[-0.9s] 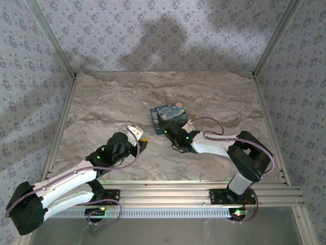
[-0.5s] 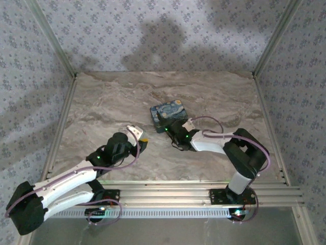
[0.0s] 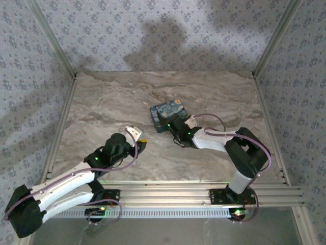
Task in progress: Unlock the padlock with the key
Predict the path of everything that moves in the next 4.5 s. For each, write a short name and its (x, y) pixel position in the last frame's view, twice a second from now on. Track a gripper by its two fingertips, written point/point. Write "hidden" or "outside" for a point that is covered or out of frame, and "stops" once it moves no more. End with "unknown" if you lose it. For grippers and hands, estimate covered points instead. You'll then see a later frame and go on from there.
small blue padlock: hidden hidden (164, 143) (159, 153) stops
small metal key: hidden hidden (161, 150) (157, 160) stops
robot's left gripper: (141, 137)/(146, 140) (136, 137)/(142, 141) (111, 124)/(129, 126) (106, 130)/(124, 129) (93, 122)/(112, 120) (84, 133)/(101, 129) (92, 119)/(108, 117) (96, 118)/(112, 117) stops
robot's right gripper: (175, 127)/(175, 127) (180, 122)/(180, 122) (166, 140)/(166, 140) (156, 151)/(164, 152) (193, 123)/(210, 126) (222, 123)/(240, 128) (217, 118)/(235, 121) (217, 114)/(234, 117) (216, 114)/(234, 115) (221, 115)/(238, 117)

